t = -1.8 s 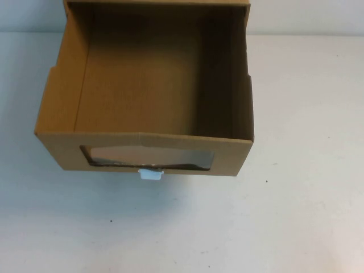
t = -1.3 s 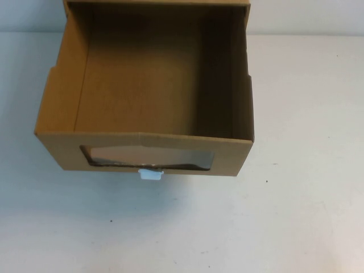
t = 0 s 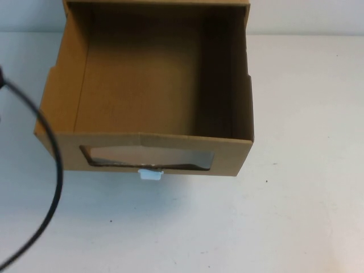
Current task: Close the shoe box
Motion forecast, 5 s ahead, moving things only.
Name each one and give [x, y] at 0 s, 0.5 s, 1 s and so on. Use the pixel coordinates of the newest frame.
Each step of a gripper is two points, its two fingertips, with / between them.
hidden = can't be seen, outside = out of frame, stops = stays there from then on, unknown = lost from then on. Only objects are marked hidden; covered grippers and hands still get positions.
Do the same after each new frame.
brown cardboard shoe box drawer: [148, 91] [148, 91] [148, 91] [148, 91] [149, 92] [149, 92] [150, 90] [154, 84] [155, 76] [156, 65] [157, 54]
right gripper: outside outside outside outside outside [290, 167]/[294, 185] [195, 155]/[204, 176] [162, 135]/[168, 148] [158, 107]/[164, 121] [145, 74]/[150, 87] [150, 39]/[154, 53]

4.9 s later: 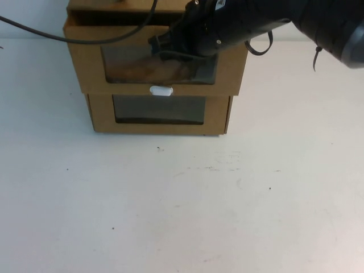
brown cardboard shoe box drawer: [157, 54] [157, 52] [158, 51] [158, 46] [159, 43] [159, 39] stops
right gripper: [150, 40]/[154, 53] [151, 37]/[155, 51] [152, 26]/[156, 40] [154, 13]/[157, 26] [156, 6]/[159, 20] outside [333, 36]/[334, 53] outside outside outside outside

